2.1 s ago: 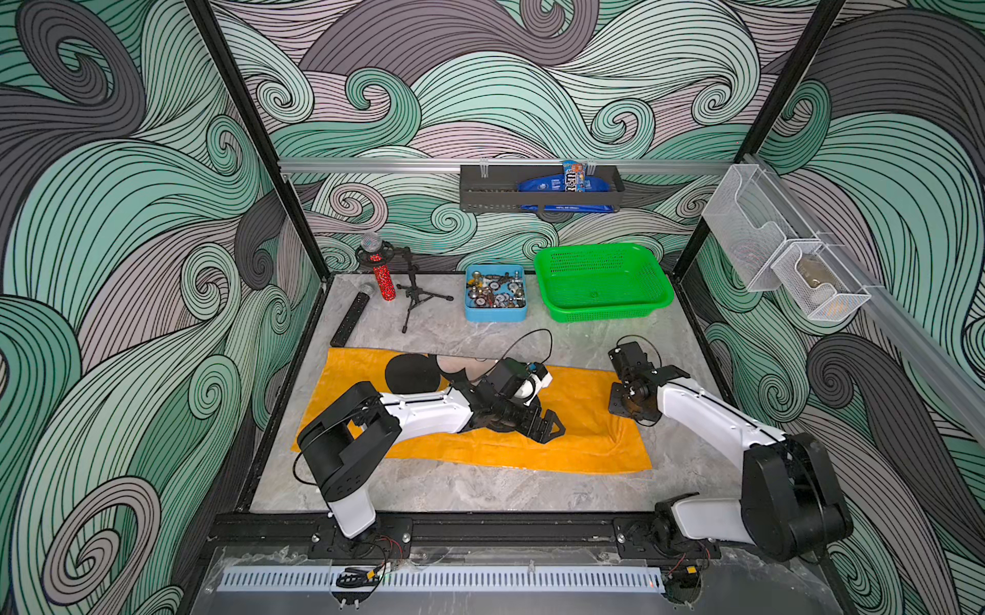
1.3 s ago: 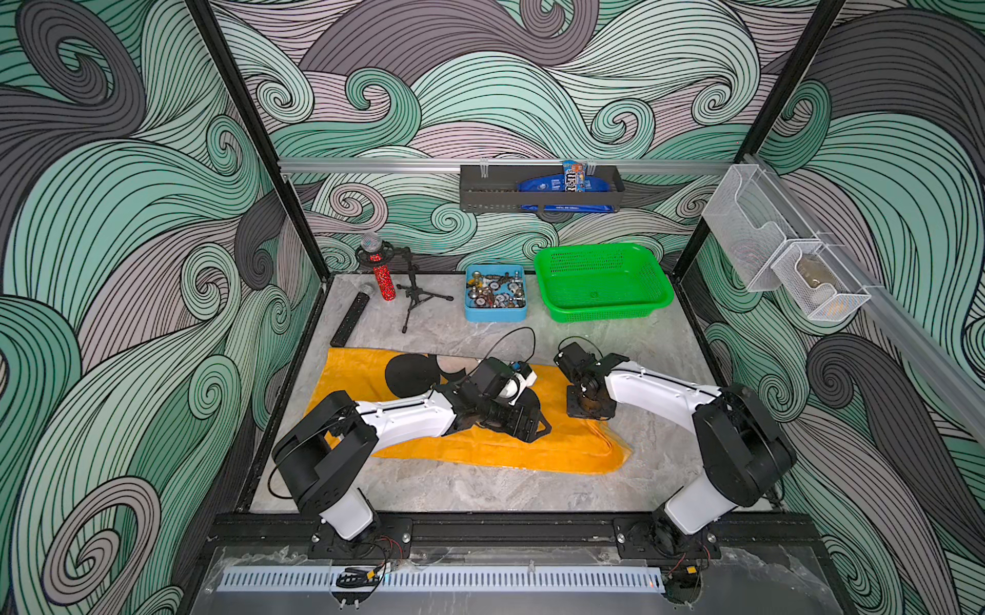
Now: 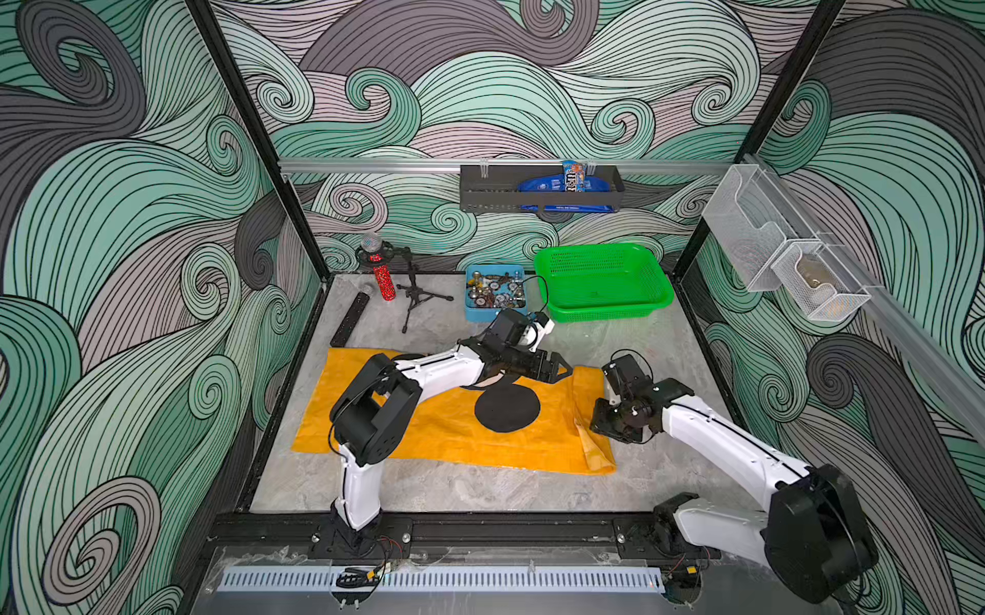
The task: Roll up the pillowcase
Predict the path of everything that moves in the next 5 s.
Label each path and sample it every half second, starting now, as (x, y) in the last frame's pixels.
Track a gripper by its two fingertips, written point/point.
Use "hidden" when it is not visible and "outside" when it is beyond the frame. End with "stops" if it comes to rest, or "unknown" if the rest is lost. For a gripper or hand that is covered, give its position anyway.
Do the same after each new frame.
orange printed pillowcase: (454, 411) (454, 411) (454, 411) (454, 411) (454, 411) (467, 411) (481, 411) (474, 410) (464, 409) stops
robot's left gripper: (548, 367)/(572, 373) (580, 387)/(601, 392) (583, 390)/(599, 395) (578, 386)/(594, 392) (575, 378)/(595, 385) (566, 373)/(587, 380) (546, 391)/(567, 397) (539, 394)/(560, 400) (529, 402)/(551, 408) (519, 412)/(541, 417) (544, 419)/(565, 426)
robot's right gripper: (591, 427)/(605, 432) (588, 457)/(596, 460) (585, 434)/(597, 439) (601, 415)/(617, 424) (596, 411)/(602, 414) (616, 412)/(616, 412) (622, 402)/(624, 403) (600, 400)/(605, 402) (576, 400)/(582, 401) (559, 399)/(564, 400) (579, 369)/(585, 371)

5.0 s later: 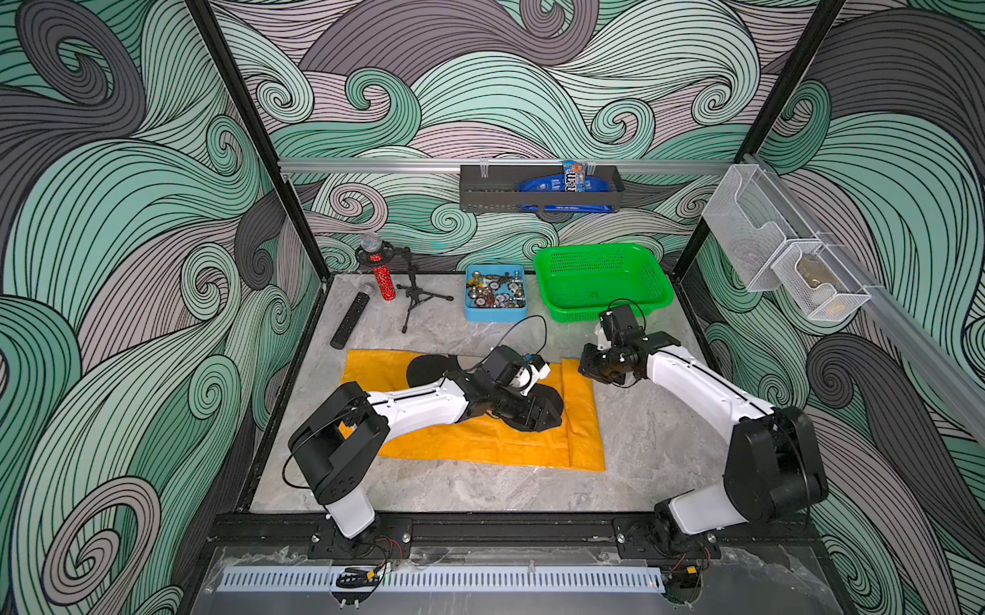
orange printed pillowcase: (462, 409) (462, 409) (462, 409) (462, 409) (462, 409) (462, 409) (482, 404) (477, 404) (468, 404) stops
robot's left gripper: (540, 417)/(561, 424) (581, 444)/(599, 457) (572, 458)/(590, 472) (576, 424)/(596, 437) (546, 389)/(569, 398) (529, 390)/(552, 398) (528, 391)/(552, 398) (526, 395)/(549, 402) (521, 396)/(544, 404) (515, 408)/(539, 415) (565, 416)/(586, 428)
robot's right gripper: (578, 370)/(585, 372) (569, 372)/(572, 373) (571, 365)/(576, 367) (587, 396)/(603, 402) (582, 414)/(596, 420) (585, 411)/(586, 411) (605, 404)/(607, 404) (586, 396)/(595, 399) (561, 398)/(567, 400) (544, 394)/(550, 396) (561, 364)/(566, 366)

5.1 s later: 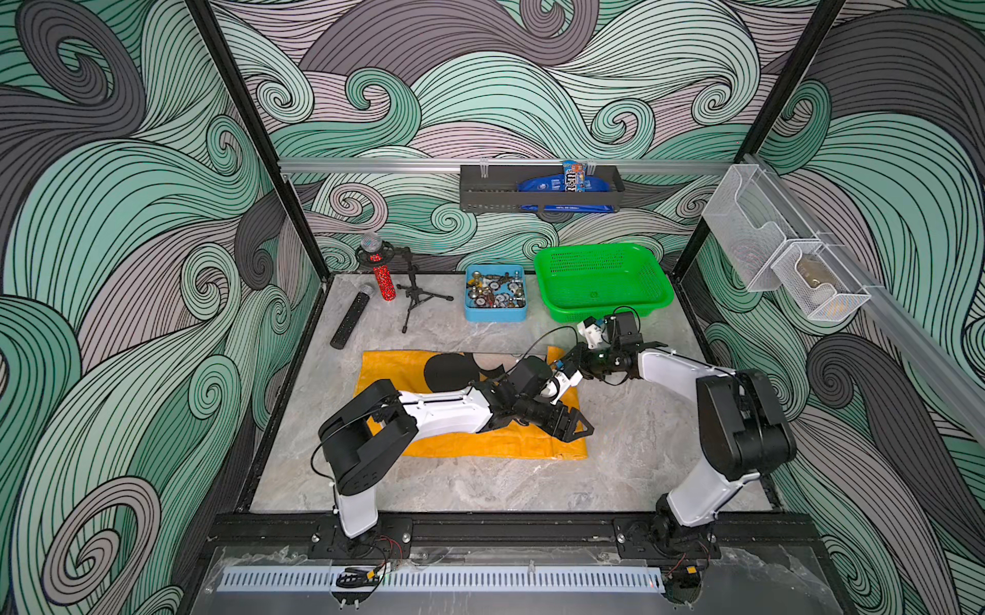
orange printed pillowcase: (465, 404) (465, 404) (465, 404) (465, 404) (465, 404) (476, 403) (490, 401) (482, 401) (474, 401) stops
robot's left gripper: (570, 419)/(592, 431) (564, 435)/(584, 448) (561, 436)/(581, 449) (541, 381)/(566, 392) (505, 370)/(531, 378) (499, 377)/(526, 385) (507, 380)/(533, 388) (504, 384)/(531, 392) (502, 388)/(529, 395) (556, 411)/(579, 427) (556, 429)/(578, 445)
robot's right gripper: (558, 364)/(562, 366) (553, 363)/(556, 365) (562, 353)/(571, 358) (572, 407)/(586, 414) (564, 405)/(574, 410) (577, 401)/(578, 402) (583, 392)/(593, 395) (557, 392)/(567, 394) (534, 395)/(543, 397) (553, 359)/(559, 362) (539, 353)/(543, 355)

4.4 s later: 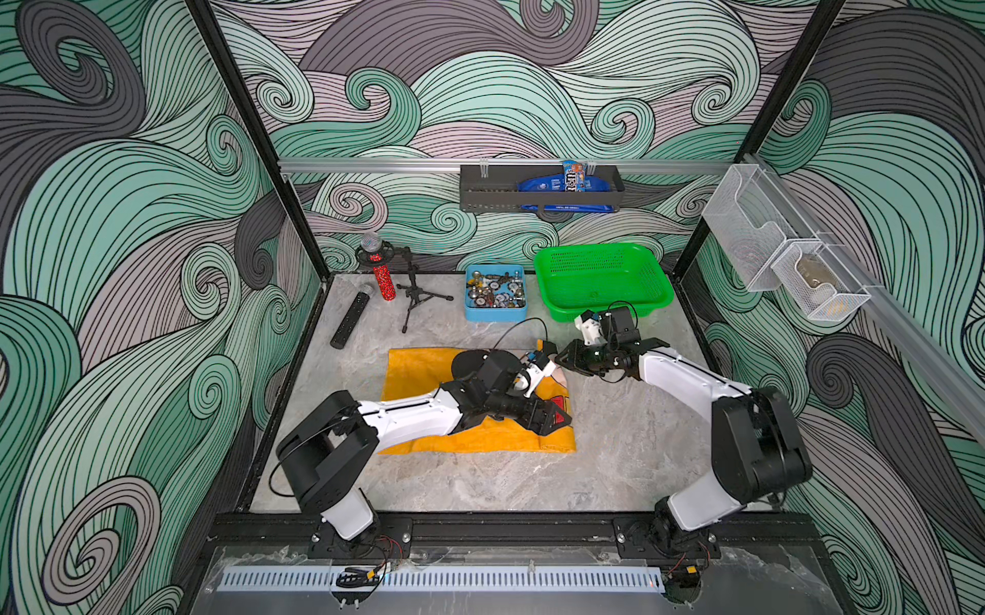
orange printed pillowcase: (474, 401) (474, 401) (474, 401) (474, 401) (474, 401) (481, 400) (499, 398) (502, 396) (492, 395) stops
robot's left gripper: (546, 406)/(569, 421) (557, 428)/(580, 444) (551, 437)/(573, 455) (553, 419)/(576, 437) (513, 371)/(538, 383) (499, 374)/(525, 385) (498, 377)/(524, 388) (496, 384)/(521, 394) (494, 386)/(520, 396) (512, 396)/(537, 408) (550, 417)/(572, 433)
robot's right gripper: (555, 360)/(562, 363) (541, 351)/(545, 353) (538, 355)/(543, 357) (560, 364)/(572, 368) (556, 395)/(569, 401) (556, 395)/(558, 396) (582, 393)/(584, 394) (571, 385)/(583, 389) (534, 383)/(546, 385) (539, 359)/(549, 362) (537, 357)/(542, 361)

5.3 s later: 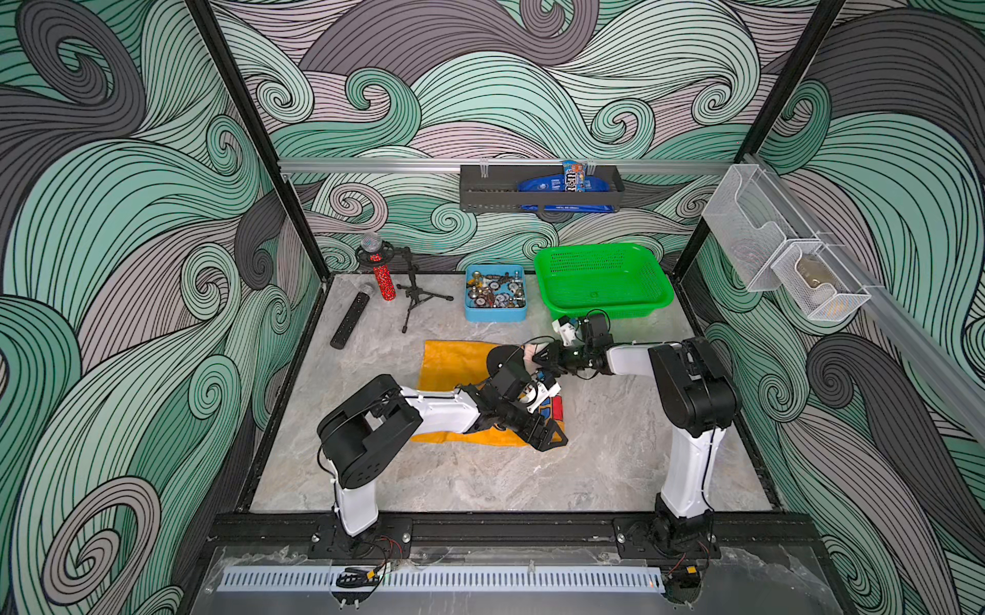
orange printed pillowcase: (489, 395) (489, 395) (489, 395) (489, 395) (508, 394) (523, 394) (509, 394) stops
robot's left gripper: (544, 427)/(566, 444) (546, 421)/(569, 439) (517, 368)/(542, 381) (495, 370)/(521, 381) (494, 374)/(520, 384) (495, 375)/(520, 386) (493, 380)/(519, 390) (496, 383)/(520, 393) (546, 399)/(568, 413) (548, 421)/(570, 436) (542, 428)/(565, 443)
robot's right gripper: (534, 359)/(539, 362) (549, 349)/(560, 354) (553, 395)/(567, 403) (547, 389)/(553, 394) (564, 389)/(566, 389) (576, 389)/(590, 394) (546, 376)/(560, 381) (521, 377)/(532, 380) (537, 350)/(545, 354) (530, 352)/(537, 355) (538, 343)/(548, 347)

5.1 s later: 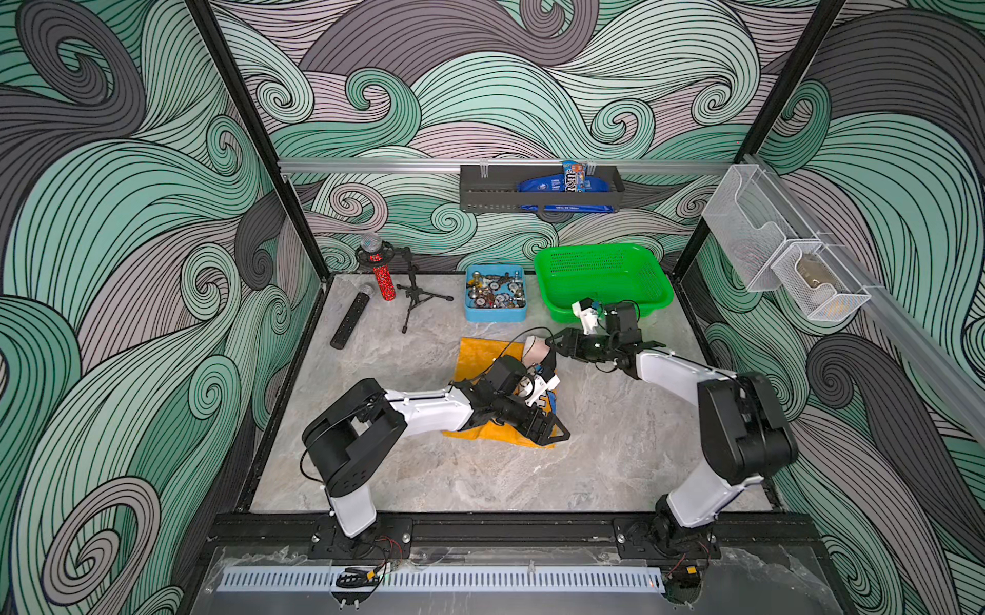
orange printed pillowcase: (503, 392) (503, 392) (511, 393) (526, 394) (528, 394) (516, 392) stops
robot's left gripper: (546, 421)/(568, 436) (516, 375)/(540, 388) (495, 372)/(519, 383) (492, 374)/(517, 385) (490, 382)/(515, 392) (490, 381)/(514, 392) (508, 395)/(529, 407) (524, 416)/(546, 428) (518, 427)/(540, 438) (511, 373)/(534, 384) (487, 365)/(513, 375)
robot's right gripper: (546, 343)/(557, 347) (548, 388)/(561, 396) (542, 384)/(546, 387) (558, 385)/(559, 386) (559, 381)/(569, 385) (518, 371)/(528, 374) (507, 355)/(514, 357) (507, 342)/(512, 345) (506, 345)/(512, 347) (536, 372)/(547, 377) (525, 387)/(536, 394)

